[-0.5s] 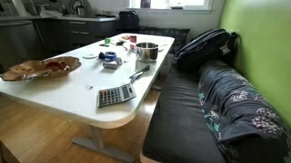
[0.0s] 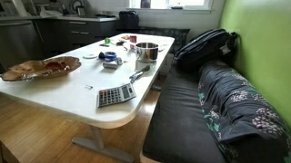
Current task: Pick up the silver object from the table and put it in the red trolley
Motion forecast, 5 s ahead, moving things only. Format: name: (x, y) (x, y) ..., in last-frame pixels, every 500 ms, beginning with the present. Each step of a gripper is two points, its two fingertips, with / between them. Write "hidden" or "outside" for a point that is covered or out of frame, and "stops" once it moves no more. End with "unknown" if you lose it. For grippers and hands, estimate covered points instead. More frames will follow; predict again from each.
gripper: outside (36, 18)/(49, 12) (69, 59)/(84, 49) (61, 70)/(80, 64) (64, 71)/(83, 66) (76, 91)/(91, 81) (84, 97)/(96, 86) (84, 94)/(96, 83) (86, 89)/(95, 82) (89, 87)/(92, 84) (88, 87)/(92, 83)

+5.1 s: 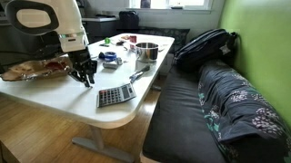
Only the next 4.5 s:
small silver metal piece: (89, 87) (89, 87) (89, 87) (88, 85) (71, 62) (52, 57) (45, 56) (53, 57) (55, 63) (55, 66)
gripper: (88, 87)/(92, 83) (88, 87)/(92, 85) (88, 89)/(91, 86) (89, 87)/(90, 86) (79, 62)/(80, 61) (42, 54)/(43, 53) (45, 57)/(45, 56) (53, 57)/(53, 56) (55, 65)/(58, 62) (55, 59)/(62, 50)

